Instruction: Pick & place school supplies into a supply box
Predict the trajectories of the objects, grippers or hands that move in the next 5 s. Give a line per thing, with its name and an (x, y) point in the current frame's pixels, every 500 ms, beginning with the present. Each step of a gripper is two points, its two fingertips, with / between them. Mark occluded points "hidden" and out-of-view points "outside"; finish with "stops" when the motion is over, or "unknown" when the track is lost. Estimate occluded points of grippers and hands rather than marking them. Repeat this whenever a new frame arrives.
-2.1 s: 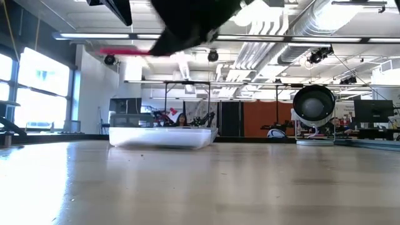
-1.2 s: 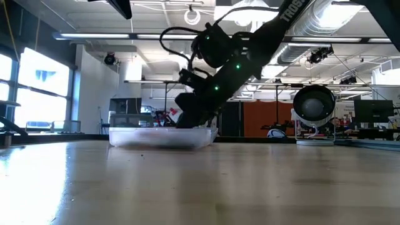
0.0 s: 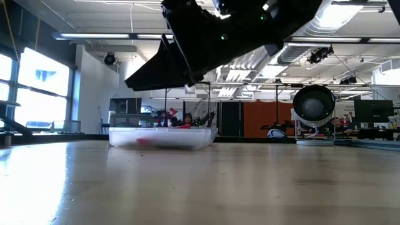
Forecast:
yellow pen: hidden hidden hidden hidden hidden hidden hidden (38, 152) (85, 136) (144, 121) (156, 131)
robot's left gripper: outside outside outside outside outside outside outside outside (75, 146)/(73, 145) (168, 92)/(168, 92) (159, 120)/(160, 123)
robot's right gripper: (126, 82)/(131, 84) (124, 80)/(129, 84) (123, 77)/(127, 83) (126, 84)/(130, 89) (126, 84)/(130, 90) (127, 86)/(131, 91) (127, 86)/(131, 91) (125, 80)/(128, 88) (121, 70)/(124, 76) (122, 26)/(122, 42) (149, 75)/(146, 81)

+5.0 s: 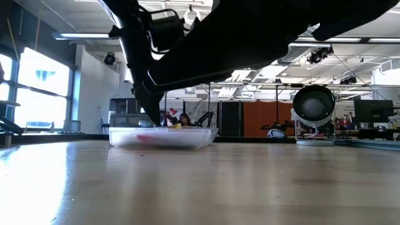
translucent plastic supply box: (163, 137) (155, 137) (153, 138) (153, 138) (151, 138) (151, 138) (153, 138) (163, 138) (173, 139) (177, 139) (179, 139)
pink pen: (164, 140) (164, 142) (165, 142) (164, 143) (162, 143) (162, 143) (165, 143) (176, 143) (187, 144) (191, 144) (193, 144)
robot's left gripper: (159, 120)/(160, 123) (160, 133)/(159, 134) (178, 93)/(178, 96) (169, 117)/(169, 120) (190, 133)/(191, 134) (190, 121)/(190, 122) (180, 135)/(180, 137) (197, 134)/(198, 135) (213, 141)/(215, 142) (229, 125)/(232, 125) (175, 129)/(175, 132)
robot's right gripper: (149, 75)/(146, 81) (151, 80)/(148, 85) (157, 89)/(154, 92) (160, 91)/(156, 95) (177, 114)/(170, 113) (195, 124)/(182, 121) (257, 89)/(237, 88) (292, 36)/(264, 41) (293, 38)/(265, 43) (293, 42)/(265, 45) (292, 44)/(264, 47)

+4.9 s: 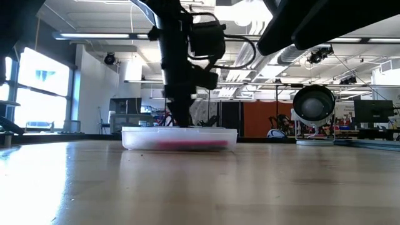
translucent plastic supply box: (179, 139) (179, 139) (188, 139) (198, 139) (199, 139) (201, 139) stops
pink pen: (193, 144) (193, 144) (198, 143) (204, 142) (205, 142) stops
robot's left gripper: (188, 131)/(189, 133) (164, 125)/(162, 129) (161, 133)/(160, 137) (184, 121)/(184, 122) (181, 121)/(181, 122) (178, 130)/(178, 134) (161, 90)/(161, 93) (132, 89)/(133, 90) (105, 107)/(106, 107) (134, 123)/(135, 123) (142, 128)/(142, 128)
robot's right gripper: (295, 43)/(267, 47) (292, 43)/(265, 47) (293, 43)/(266, 47) (293, 43)/(265, 47) (294, 43)/(266, 47) (292, 43)/(265, 47) (268, 84)/(259, 75) (284, 135)/(283, 126) (261, 92)/(261, 92) (239, 121)/(239, 121) (233, 138)/(233, 138)

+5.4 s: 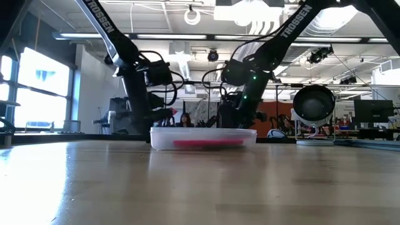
translucent plastic supply box: (203, 139) (207, 136) (211, 133) (217, 128) (225, 122) (237, 114) (243, 111) (244, 124) (247, 134) (246, 134) (243, 134)
pink pen: (208, 143) (212, 143) (215, 143) (222, 142) (230, 142) (243, 144) (249, 147) (248, 149) (250, 149) (246, 149) (242, 149)
robot's left gripper: (150, 141)/(150, 141) (163, 138)/(163, 138) (166, 129)/(166, 129) (168, 118)/(168, 118) (174, 100)/(174, 100) (179, 86)/(179, 86) (182, 75)/(182, 75) (188, 65)/(188, 65) (191, 96)/(191, 96) (194, 117)/(194, 117) (167, 28)/(167, 27)
robot's right gripper: (232, 139)/(232, 139) (231, 137)/(231, 137) (234, 125)/(234, 125) (239, 120)/(239, 120) (248, 100)/(248, 100) (269, 87)/(269, 87) (289, 90)/(289, 90) (304, 96)/(304, 96) (299, 92)/(299, 92) (292, 112)/(292, 112) (293, 3)/(293, 3)

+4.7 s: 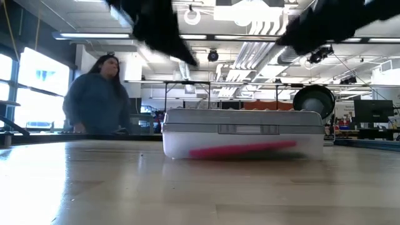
robot's left gripper: (196, 76)/(196, 76) (139, 29)/(138, 29) (116, 38)/(116, 37) (108, 60)/(107, 60) (108, 72)/(107, 71) stops
robot's right gripper: (278, 47)/(278, 47) (310, 5)/(310, 5) (334, 12)/(334, 12) (332, 39)/(332, 39) (324, 59)/(324, 59) stops

